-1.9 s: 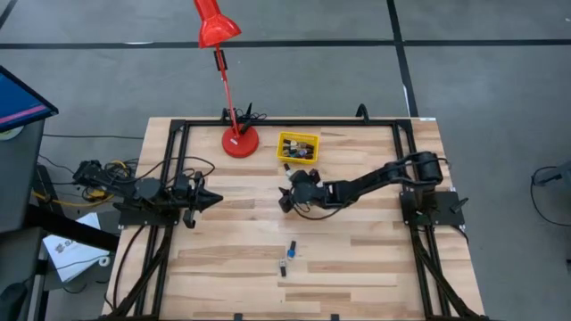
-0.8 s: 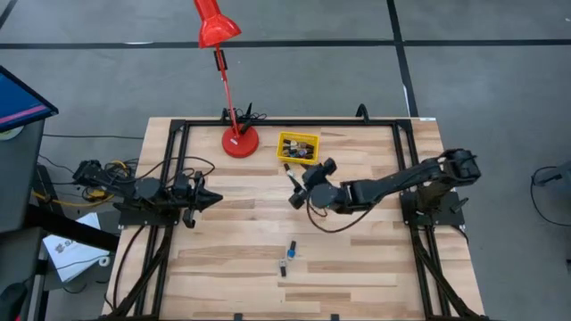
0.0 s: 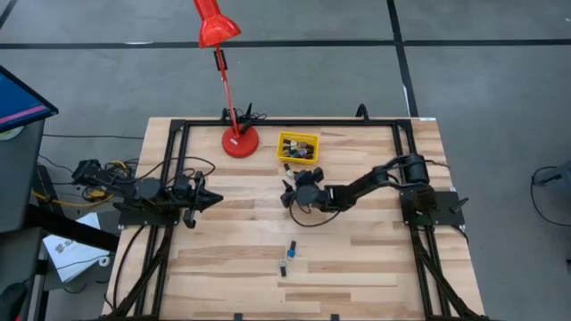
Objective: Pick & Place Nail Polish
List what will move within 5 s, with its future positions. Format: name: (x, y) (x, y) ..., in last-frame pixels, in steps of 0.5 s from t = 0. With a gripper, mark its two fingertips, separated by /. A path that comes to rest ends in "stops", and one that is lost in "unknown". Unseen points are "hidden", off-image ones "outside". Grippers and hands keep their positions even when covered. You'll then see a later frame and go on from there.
white nail polish bottle: (288, 170) (285, 173) (283, 175) (280, 177) (286, 154) (297, 143) stops
robot's right gripper: (283, 179)/(293, 172) (281, 179)/(290, 172) (284, 178)/(289, 175) (282, 182)/(285, 179) (282, 161)/(285, 158) (300, 144)/(303, 141) (307, 152)/(310, 149) (303, 151)/(311, 144) (291, 157)/(296, 145) (295, 225)/(288, 212) (293, 250)/(282, 241)

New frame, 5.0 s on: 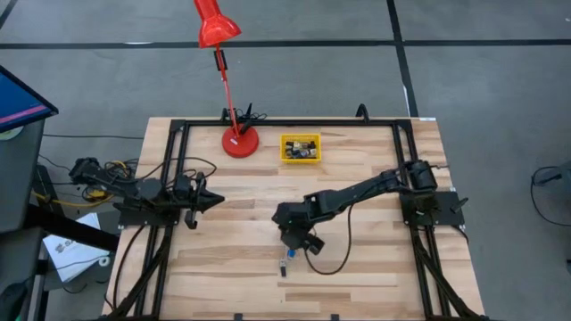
blue nail polish bottle: (292, 250) (292, 250) (292, 250) (291, 247) (282, 208) (288, 175) (299, 146) (293, 145) (291, 147) hidden (289, 149)
robot's right gripper: (293, 250)/(282, 241) (295, 248)/(285, 241) (297, 250)/(288, 244) (295, 246)/(293, 244) (285, 216)/(284, 213) (288, 160)/(288, 157) (306, 140)/(307, 138) (299, 146)/(300, 143) (296, 148)/(297, 144) (291, 148)/(295, 139) (276, 179)/(283, 171)

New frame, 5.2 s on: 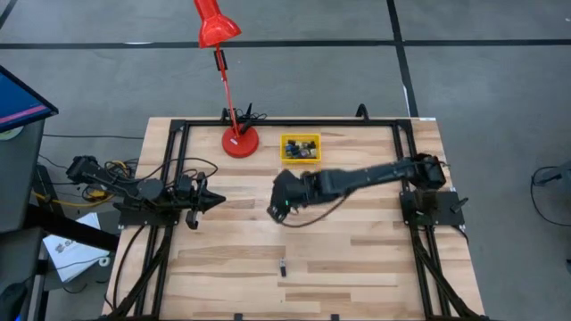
robot's right gripper: (275, 199)/(285, 189) (279, 238)/(291, 232) (279, 260)/(291, 253) (280, 274)/(291, 266) (282, 276)/(292, 269) (286, 275)/(290, 271) (290, 273)/(292, 271) (290, 256)/(292, 254) (287, 195)/(289, 193) (294, 154)/(296, 152) (295, 148)/(297, 146)

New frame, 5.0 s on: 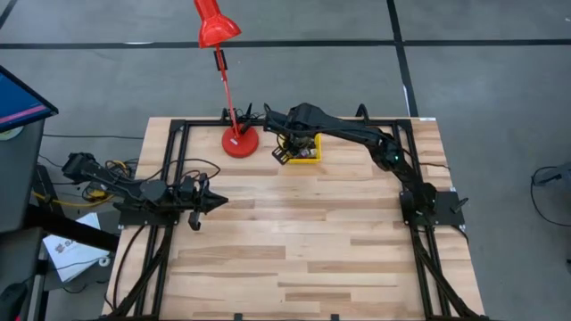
robot's right gripper: (295, 148)/(297, 146) (294, 149)/(299, 145) (295, 126)/(300, 121) (387, 120)/(387, 119) (404, 139)/(404, 139) (384, 163)/(384, 163) (363, 196)/(363, 196) stops

